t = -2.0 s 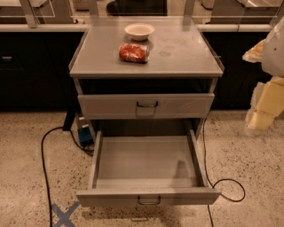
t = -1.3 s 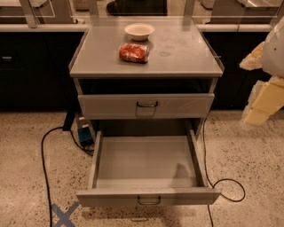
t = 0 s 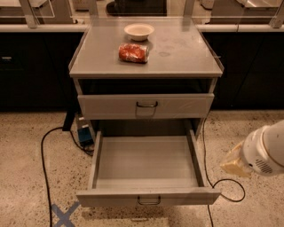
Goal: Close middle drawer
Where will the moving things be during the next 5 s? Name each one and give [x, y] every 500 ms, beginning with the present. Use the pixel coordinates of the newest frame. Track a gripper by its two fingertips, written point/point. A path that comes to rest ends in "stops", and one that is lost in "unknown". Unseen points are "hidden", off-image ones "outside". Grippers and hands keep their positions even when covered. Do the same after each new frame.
robot gripper: [223, 161]/[221, 166] [219, 171]/[218, 176] [211, 184]/[210, 189] [201, 199]/[201, 204] [190, 213]/[190, 217] [181, 221]/[181, 225] [178, 219]/[177, 223] [169, 212]/[170, 216] [167, 211]/[168, 215] [167, 210]/[168, 214] [167, 207]/[168, 211]

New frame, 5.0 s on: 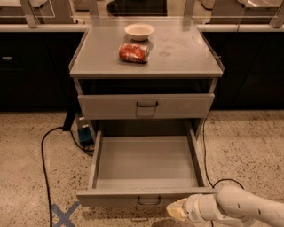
grey drawer with metal handle: [147, 167] [147, 166] [147, 163] [147, 161] [147, 159] [146, 155] [146, 149] [146, 147] [146, 143] [146, 142] [145, 140]
robot gripper: [167, 207]/[168, 211] [165, 204]/[166, 207] [163, 198]/[164, 201] [163, 192]/[164, 196] [164, 190]/[165, 193] [165, 185]/[166, 188] [167, 178]/[168, 181] [163, 171]/[163, 174] [158, 165]/[158, 168] [158, 162]/[158, 165] [158, 159]/[159, 162]

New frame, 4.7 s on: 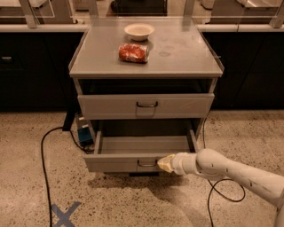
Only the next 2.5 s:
grey drawer with metal handle: [146, 141] [145, 139] [145, 136] [145, 133] [145, 131] [145, 128]
robot gripper: [158, 161]/[158, 164] [158, 158]/[159, 161] [159, 154]/[159, 157] [159, 150]/[160, 153] [160, 145]/[160, 148] [160, 141]/[161, 143]

